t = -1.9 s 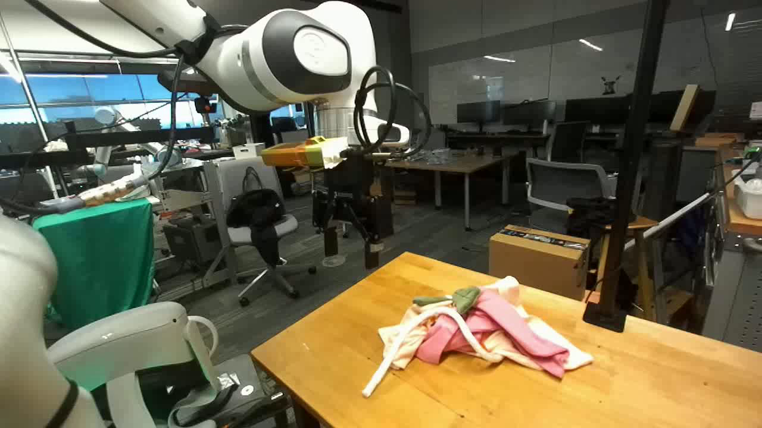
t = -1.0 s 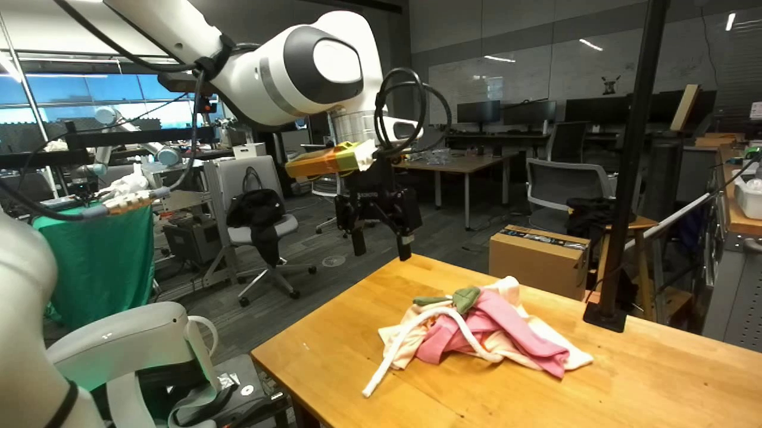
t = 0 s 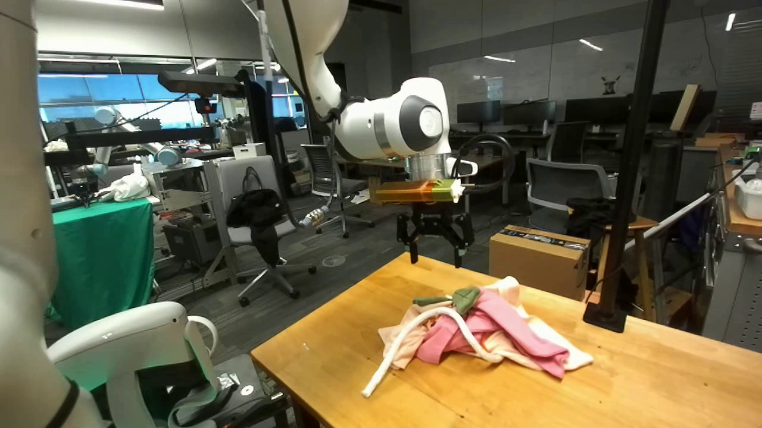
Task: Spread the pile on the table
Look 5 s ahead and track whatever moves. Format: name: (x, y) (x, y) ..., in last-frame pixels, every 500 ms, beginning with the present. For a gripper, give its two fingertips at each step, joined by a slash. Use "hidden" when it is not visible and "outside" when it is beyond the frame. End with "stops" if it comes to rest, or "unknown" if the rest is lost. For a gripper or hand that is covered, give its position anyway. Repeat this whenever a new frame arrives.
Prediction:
pink cloth: (493, 332) (493, 332) (493, 332) (493, 332) (493, 332) (493, 332) (491, 333) (489, 335) (489, 336) (490, 330) (492, 315)
gripper: (458, 266)/(417, 262) (476, 273)/(436, 271) (501, 295)/(459, 292) (515, 299)/(474, 296) (509, 302)/(469, 296) (502, 313)/(467, 302) (497, 321)/(463, 307) (491, 323)/(461, 309) (480, 318)/(469, 312) (470, 303)/(466, 301) (475, 279)/(471, 278)

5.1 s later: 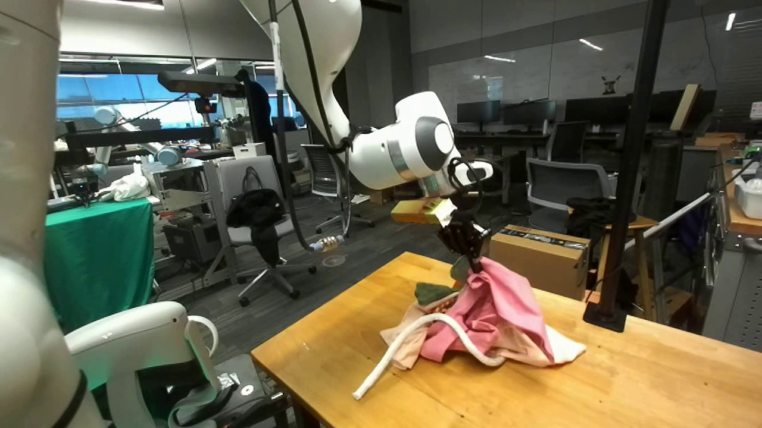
pink cloth: (493, 311) (517, 281) (531, 250) (486, 230) (520, 225) (535, 230) (513, 238) (555, 255) (644, 279) (723, 339) hidden
peach printed shirt: (481, 326) (488, 312) (488, 291) (450, 271) (473, 289) (506, 329) (524, 370) stops
red plush radish with green leaves: (457, 291) (466, 258) (466, 229) (430, 204) (459, 206) (477, 215) (467, 220) (498, 234) (563, 252) (684, 278) hidden
white rope: (435, 347) (448, 357) stops
gripper: (478, 270)/(474, 269) (492, 229)/(488, 229) (496, 191)/(491, 191) (465, 160)/(461, 160) (471, 163)/(466, 164) (513, 161)/(508, 163) (502, 174)/(496, 175) (534, 185)/(528, 186) (611, 190)/(602, 191) outside/(753, 205) outside

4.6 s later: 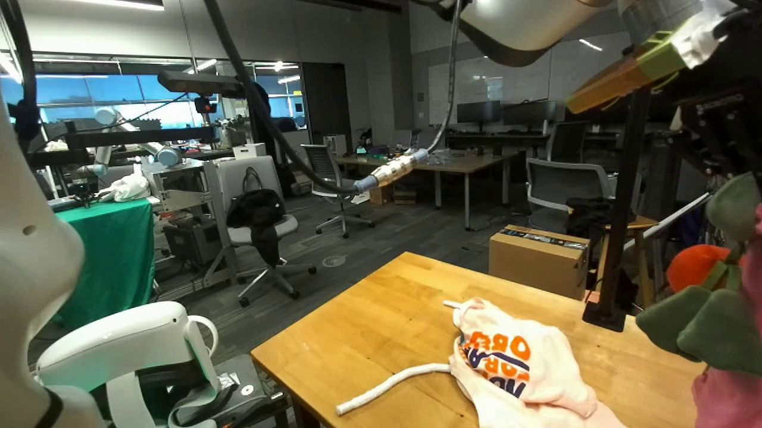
gripper: outside outside outside outside outside (744, 417)/(734, 409) (748, 414)/(738, 407) outside outside outside/(742, 410) (725, 389)/(656, 359)

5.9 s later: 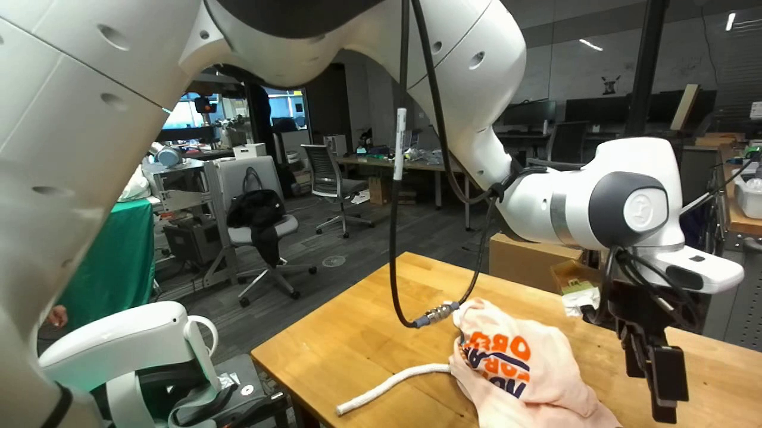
red plush radish with green leaves: hidden hidden hidden hidden hidden hidden hidden hidden hidden (682, 412) (694, 390)
gripper: (667, 420)/(638, 379) outside/(638, 394) outside/(656, 421) outside/(662, 425) outside outside outside outside outside outside (717, 407)/(717, 398)

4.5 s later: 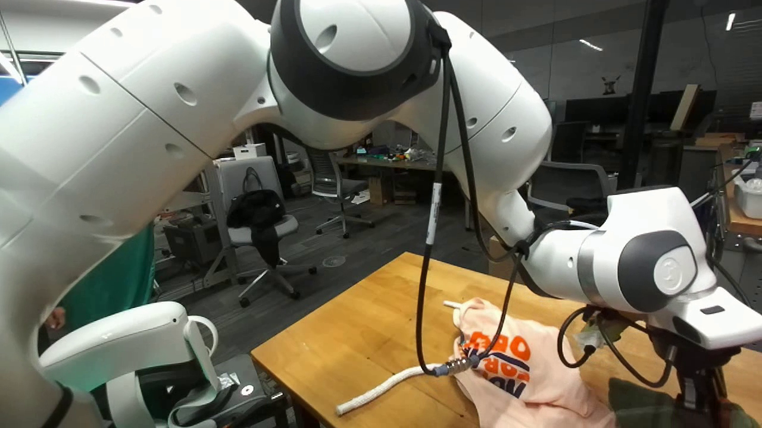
red plush radish with green leaves: (681, 414) (693, 391) (695, 359) (694, 339) (699, 340) (706, 352) (707, 364) (702, 377) stops
gripper: outside (716, 409)/(716, 400) (718, 371)/(717, 362) (701, 341)/(699, 333) (717, 351)/(715, 344) (735, 360)/(732, 352) (735, 372)/(719, 343) (726, 355)/(699, 324) (662, 324)/(634, 300) (593, 330)/(569, 305) (530, 351)/(508, 327)

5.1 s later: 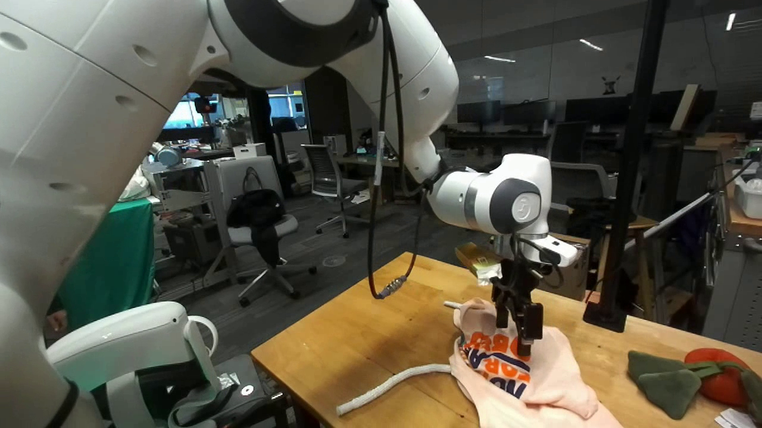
peach printed shirt: (524, 370) (524, 370) (524, 370) (524, 370) (524, 370) (524, 370) (524, 371) (525, 371) (526, 367) (533, 352) (545, 333)
gripper: (525, 354)/(504, 328) (518, 341)/(493, 318) (500, 311)/(469, 291) (470, 311)/(435, 294) (487, 325)/(447, 313) (496, 330)/(457, 320) (495, 339)/(465, 329) (492, 335)/(484, 333) (502, 321)/(501, 321) (535, 275)/(534, 274) (541, 216)/(540, 216)

